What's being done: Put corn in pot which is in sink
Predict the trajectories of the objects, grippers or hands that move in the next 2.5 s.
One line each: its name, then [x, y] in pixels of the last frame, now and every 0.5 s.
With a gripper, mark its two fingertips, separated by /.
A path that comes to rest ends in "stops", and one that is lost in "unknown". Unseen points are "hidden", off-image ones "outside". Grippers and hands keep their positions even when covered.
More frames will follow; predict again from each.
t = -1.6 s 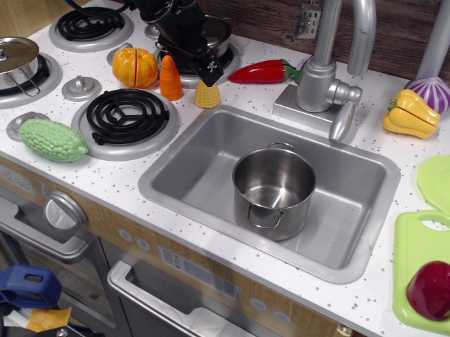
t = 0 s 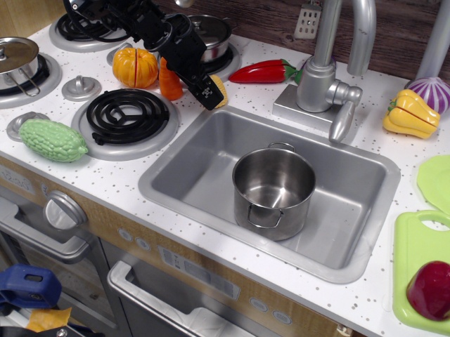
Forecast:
yellow toy corn: [214, 91] [215, 91] [216, 91] [234, 105] [245, 128] [257, 143]
black robot gripper: [214, 107]/[214, 81] [216, 105]/[214, 82] [217, 103]/[214, 82] [238, 117]/[233, 98] [252, 138]/[244, 125] [266, 153]/[255, 139]

